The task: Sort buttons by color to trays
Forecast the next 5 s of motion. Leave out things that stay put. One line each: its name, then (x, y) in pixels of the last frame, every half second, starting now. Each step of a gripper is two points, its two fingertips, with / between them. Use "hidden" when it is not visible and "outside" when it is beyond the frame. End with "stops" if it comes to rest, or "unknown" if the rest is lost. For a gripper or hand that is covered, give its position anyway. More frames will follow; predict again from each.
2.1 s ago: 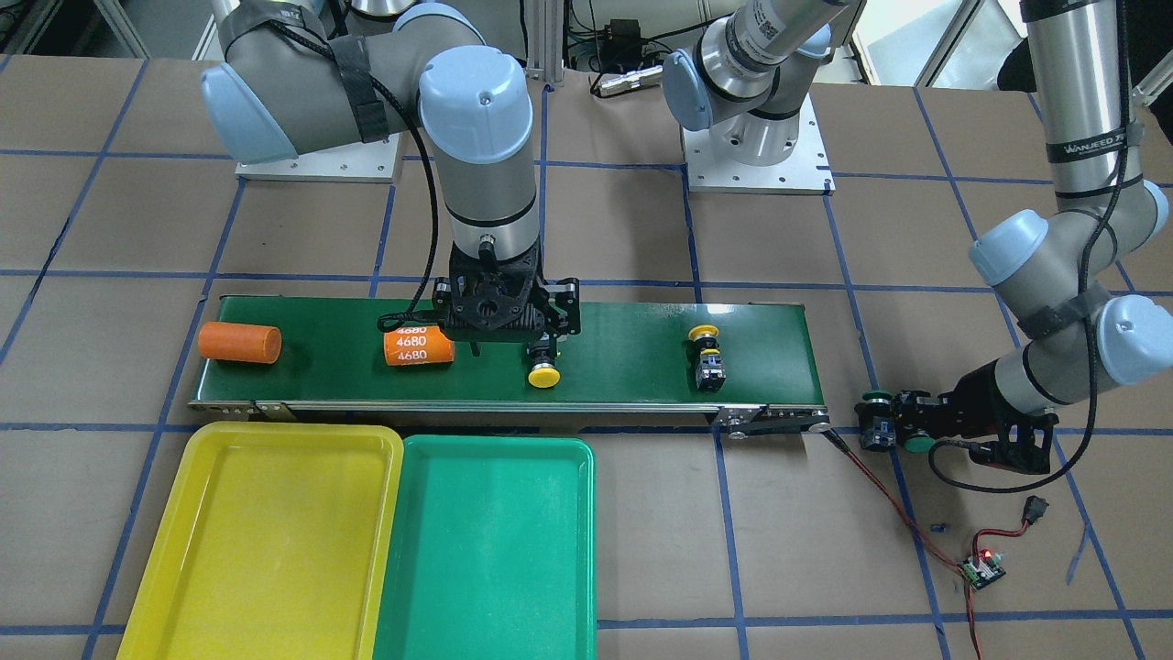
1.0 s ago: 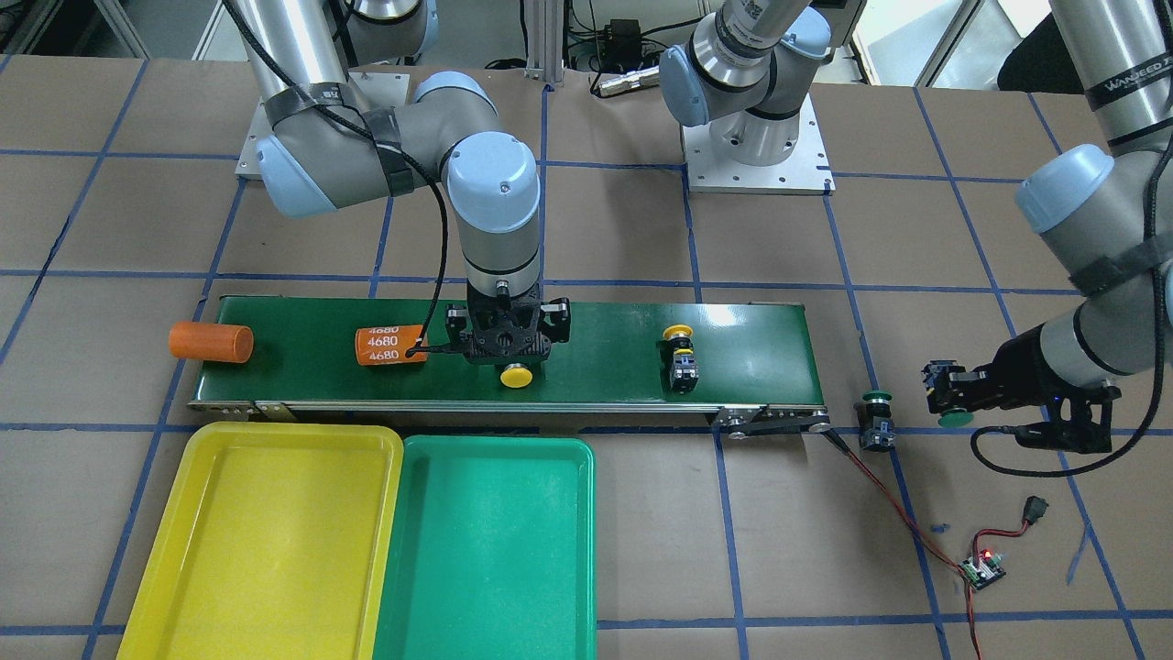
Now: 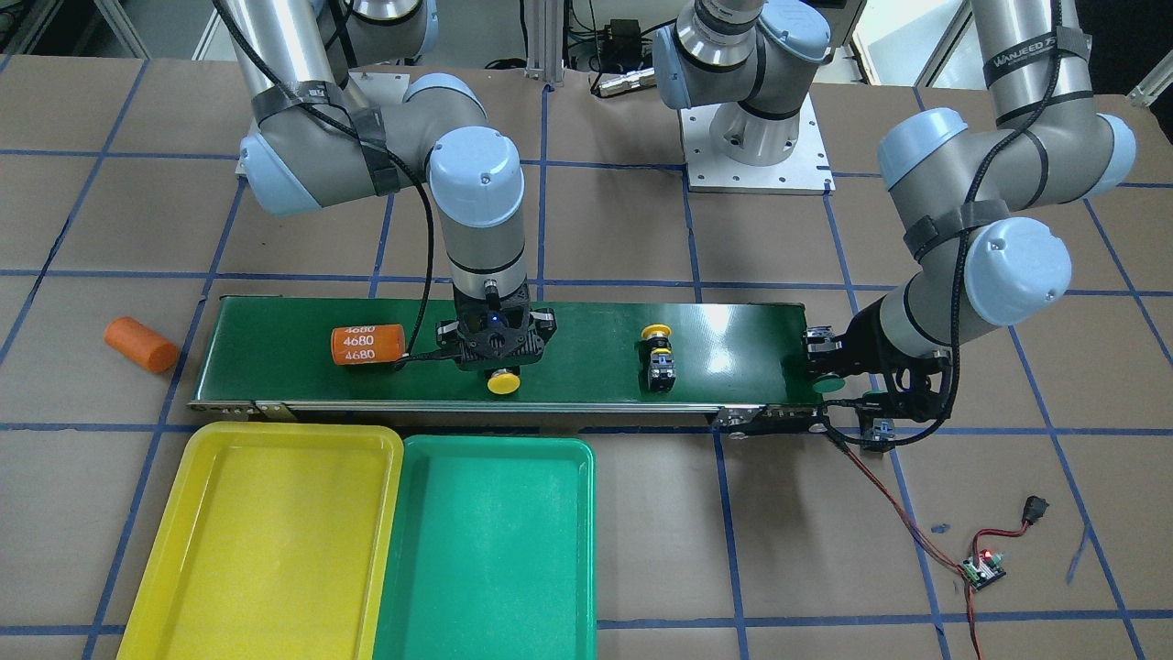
orange cylinder with white lettering: (368, 345) (356, 344) (343, 343) (328, 343) (316, 343) (304, 343) (292, 343) hidden hidden (244, 343) (236, 342)
yellow push button: (502, 367) hidden hidden hidden hidden hidden (319, 517) stops
yellow push button: (658, 358) (646, 358) (633, 358) (622, 358) (609, 357) (596, 356) (583, 356) (571, 356) (559, 356) (546, 356) (533, 356)
green push button: (823, 361) (808, 364) (792, 367) (777, 367) (765, 367) (753, 367) (741, 367) (729, 367) (716, 367) (704, 367) (691, 367)
green push button: (878, 422) (878, 422) (878, 422) (878, 422) (878, 422) (878, 422) (878, 422) (890, 405) (884, 384) (841, 354) (813, 355)
robot's left gripper: (829, 373)/(806, 373) (813, 373)/(791, 371) (833, 369)/(774, 365) (904, 377)/(835, 376) (962, 408)/(895, 406) (931, 426)/(869, 422) (907, 432)/(854, 427) (891, 427)/(871, 425) (904, 394)/(882, 393) (857, 363)/(834, 364) (816, 362)/(794, 363)
robot's right gripper: (509, 369)/(485, 372) (465, 384)/(438, 389) (370, 418)/(341, 425) (325, 466)/(297, 474) (312, 504)/(284, 513) (323, 504)/(264, 523) (335, 485)/(252, 508) (357, 447)/(272, 463) (374, 426)/(289, 439) (395, 402)/(311, 412) (426, 389)/(347, 395)

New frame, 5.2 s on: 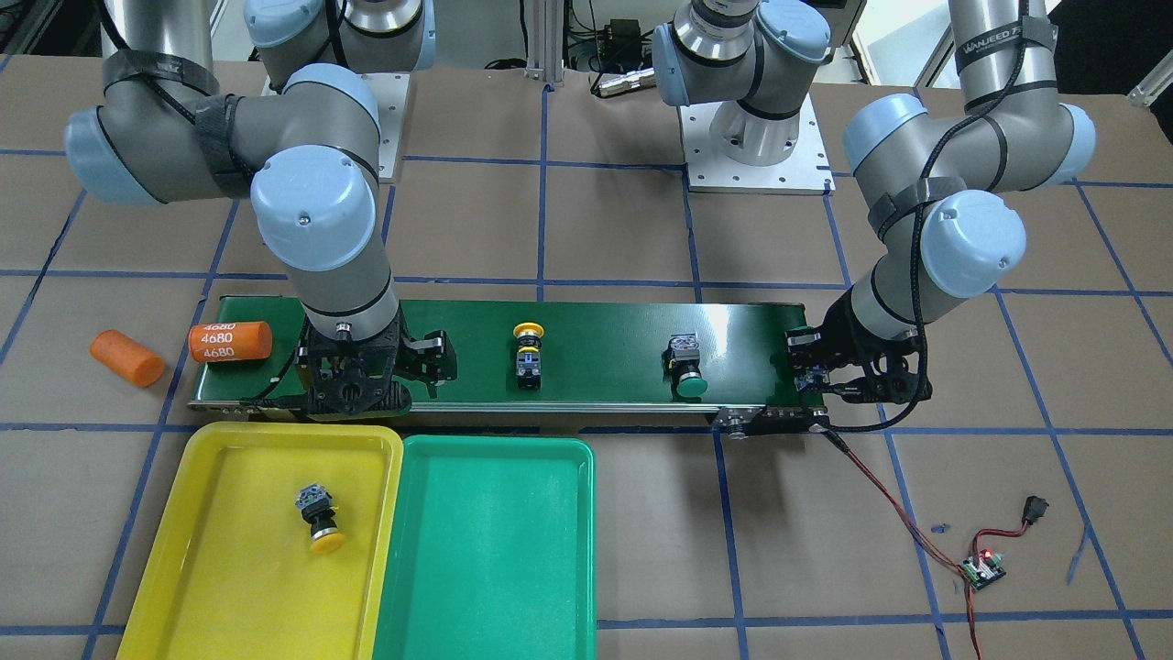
plain orange cylinder: (126, 358) (126, 358) (126, 358) (118, 362) (102, 369) (94, 373) (101, 369) (107, 365) stops
orange cylinder with white lettering: (231, 341) (210, 348) (189, 354) (169, 369) (150, 391) (137, 404) stops
yellow push button: (528, 356) (515, 356) (503, 356) (490, 356) (476, 356) (463, 356) (451, 357) (439, 357) (409, 373) (365, 398) (319, 428)
green push button: (686, 367) (673, 367) (660, 367) (648, 366) (635, 365) (623, 365) (610, 365) (597, 365) (584, 365) (572, 365) (559, 365)
green push button: (805, 361) (792, 363) (779, 364) (767, 365) (754, 365) (741, 365) (728, 365) (715, 365) (702, 365) (690, 365) (678, 365)
robot's left gripper: (814, 369)/(792, 369) (821, 367)/(774, 367) (858, 331)/(789, 330) (894, 248)/(816, 245) (897, 195)/(818, 192) (875, 207)/(797, 204) (842, 204)/(763, 198) (841, 199)/(762, 193) (844, 197)/(766, 193) stops
robot's right gripper: (428, 391)/(349, 397) (431, 401)/(352, 408) (437, 403)/(359, 409) (445, 404)/(368, 411) (454, 392)/(380, 396) (461, 361)/(389, 364) (463, 348)/(395, 349) (459, 351)/(400, 352) (435, 359)/(410, 361) (404, 376)/(378, 379) (330, 426)/(300, 433)

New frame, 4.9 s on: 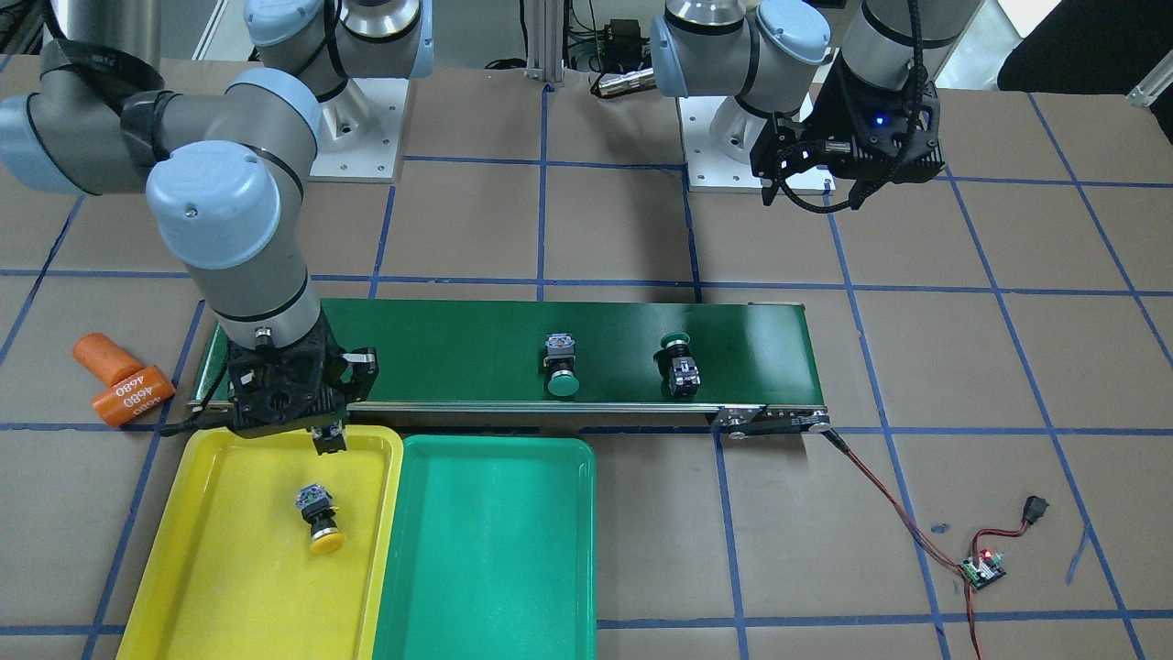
yellow push button: (328, 420) (260, 480) (254, 503) (255, 522) (257, 541) stops
green push button: (561, 365) (547, 365) (535, 365) (523, 365) (511, 365) (500, 365) (488, 365) (477, 365) (465, 365) (461, 374) (456, 383)
green push button: (680, 365) (667, 365) (655, 365) (643, 365) (632, 365) (621, 365) (609, 365) (597, 365) (584, 365) (572, 364) (560, 363)
robot's right gripper: (341, 418)/(312, 424) (270, 474)/(239, 483) (249, 519)/(215, 529) (275, 505)/(193, 530) (347, 432)/(258, 449) (457, 378)/(375, 386) (487, 357)/(415, 363) (486, 350)/(421, 355) (484, 354)/(428, 358) (475, 361)/(435, 365) (464, 371)/(433, 374)

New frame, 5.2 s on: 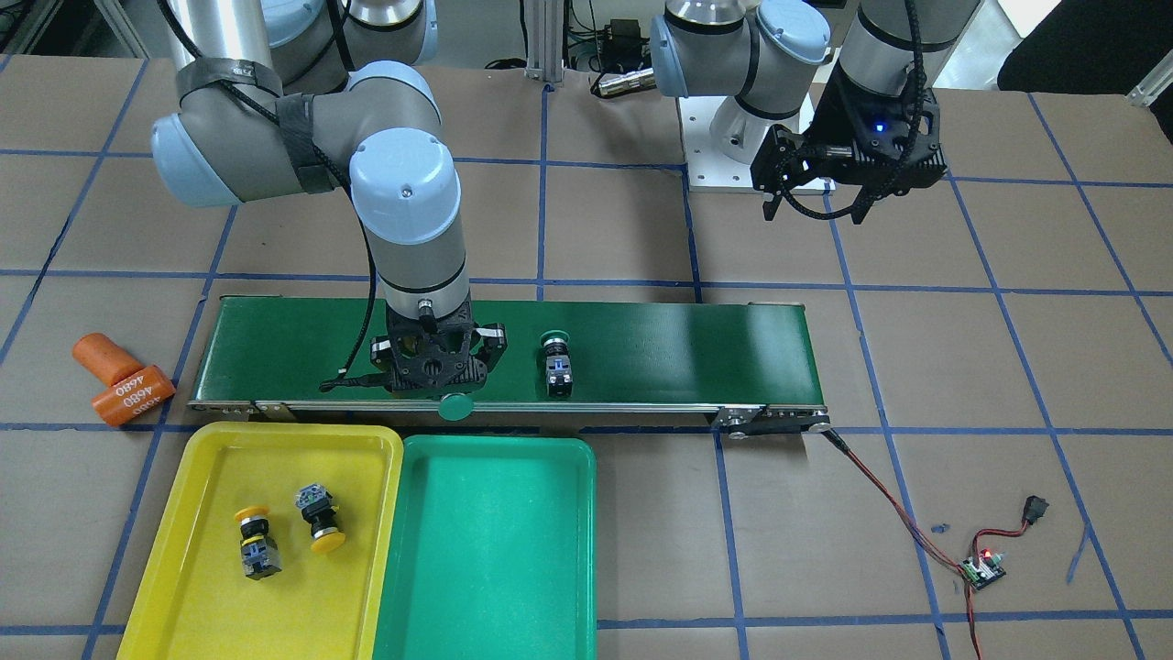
green push button: (455, 387) (460, 459) (466, 531) (467, 544) stops
green push button: (555, 363) (544, 363) (534, 363) (522, 363) (510, 363) (499, 363) (489, 363) hidden hidden hidden hidden
robot's right gripper: (462, 386)/(430, 390) (462, 461)/(428, 468) (466, 518)/(431, 526) (488, 505)/(409, 518) (482, 422)/(402, 431) (487, 358)/(415, 364) (498, 348)/(430, 355) (500, 361)/(437, 368) (483, 381)/(457, 385) (484, 394)/(458, 398) (499, 450)/(472, 456)

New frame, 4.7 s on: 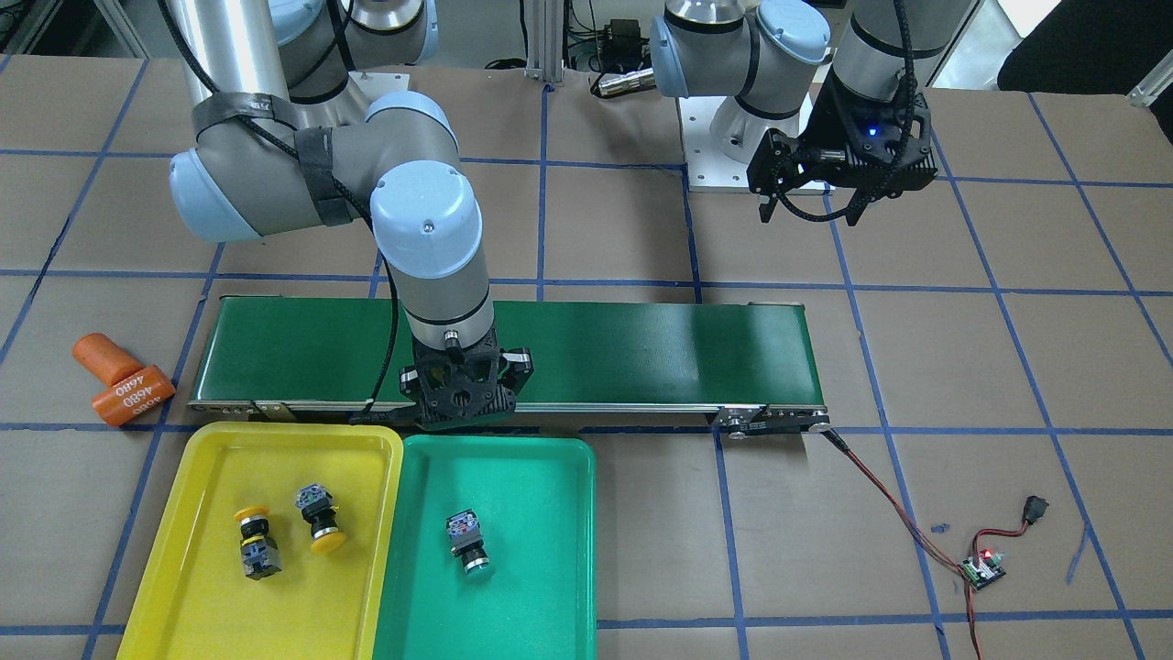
robot's left gripper: (843, 222)/(766, 219) (844, 223)/(767, 219) (845, 222)/(767, 219) (843, 223)/(766, 220) (845, 219)/(767, 216) (851, 223)/(772, 219) (846, 238)/(766, 232) (833, 244)/(751, 236) (829, 241)/(746, 232) (828, 225)/(746, 217) (826, 214)/(744, 205)
robot's right gripper: (488, 408)/(461, 413) (505, 470)/(478, 476) (518, 512)/(491, 518) (523, 514)/(493, 520) (533, 501)/(459, 515) (519, 469)/(437, 483) (490, 422)/(400, 436) (440, 370)/(342, 382) (431, 345)/(332, 356) (431, 327)/(335, 337) (412, 289)/(313, 296)

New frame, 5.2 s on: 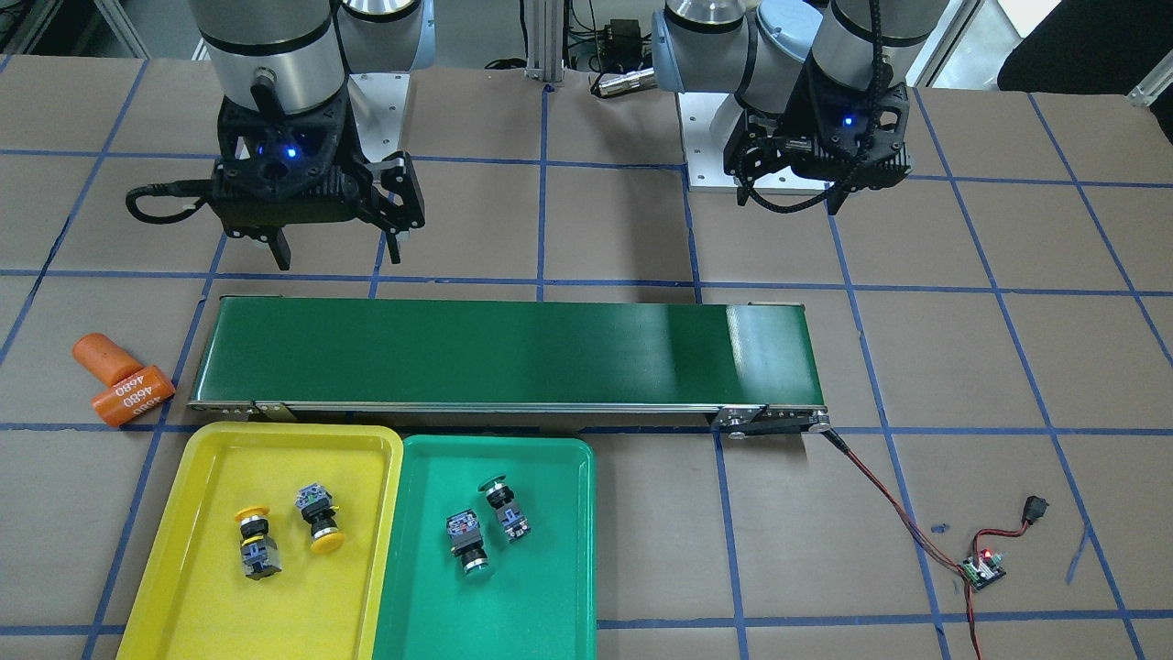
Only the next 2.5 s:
robot's right gripper: (395, 261)/(295, 267) (382, 201)/(284, 208) stops

